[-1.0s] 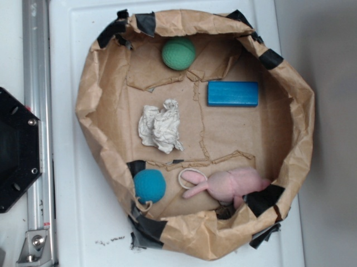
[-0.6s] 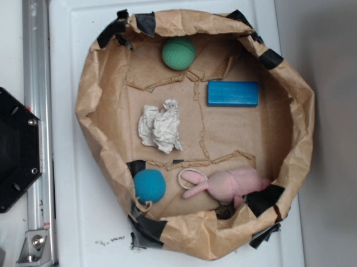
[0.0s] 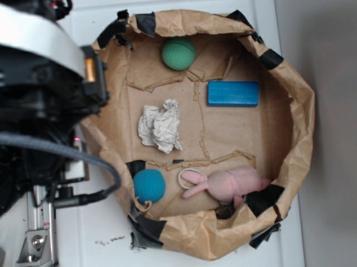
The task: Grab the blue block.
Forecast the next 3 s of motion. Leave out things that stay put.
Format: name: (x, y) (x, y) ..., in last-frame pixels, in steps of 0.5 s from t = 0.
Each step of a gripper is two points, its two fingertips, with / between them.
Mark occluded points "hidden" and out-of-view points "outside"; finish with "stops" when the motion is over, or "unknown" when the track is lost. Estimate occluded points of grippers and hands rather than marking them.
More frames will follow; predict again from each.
blue rectangular block: (233, 94) (233, 94) (233, 94) (234, 91) (234, 88) (226, 96) (211, 110)
black robot gripper: (47, 70)/(47, 136) (138, 60)/(139, 119) (215, 66)/(215, 117) (226, 69)/(227, 109) (237, 72)/(240, 102) (233, 80)/(237, 109) (220, 92)/(224, 125)

